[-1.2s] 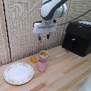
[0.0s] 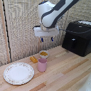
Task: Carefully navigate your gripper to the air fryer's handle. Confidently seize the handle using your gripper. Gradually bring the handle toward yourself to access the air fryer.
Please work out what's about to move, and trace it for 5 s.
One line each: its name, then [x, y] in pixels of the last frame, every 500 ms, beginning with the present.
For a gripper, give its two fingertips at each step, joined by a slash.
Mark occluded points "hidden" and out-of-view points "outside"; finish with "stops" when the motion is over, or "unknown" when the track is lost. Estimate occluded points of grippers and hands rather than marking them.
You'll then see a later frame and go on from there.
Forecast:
gripper: [52, 40]/[43, 41] [55, 42]/[47, 42] [56, 42]/[49, 40] [60, 40]/[53, 38] [65, 40]/[59, 39] [69, 41]/[63, 39] [73, 43]/[67, 41] [76, 44]/[70, 41] [76, 44]/[71, 42] [75, 44]/[72, 44] [75, 45]/[72, 44]

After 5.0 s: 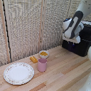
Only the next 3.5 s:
black air fryer basket with handle: [76, 43] [76, 43] [74, 44] [73, 44] [73, 45] [72, 45] [71, 46] [70, 48]
gripper: [75, 45]/[72, 44] [73, 46]/[70, 45] [71, 46]/[68, 46] [69, 47]/[66, 46] [68, 47]/[66, 46] [68, 47]/[65, 46] [67, 48]/[64, 47] [64, 50]/[62, 49]

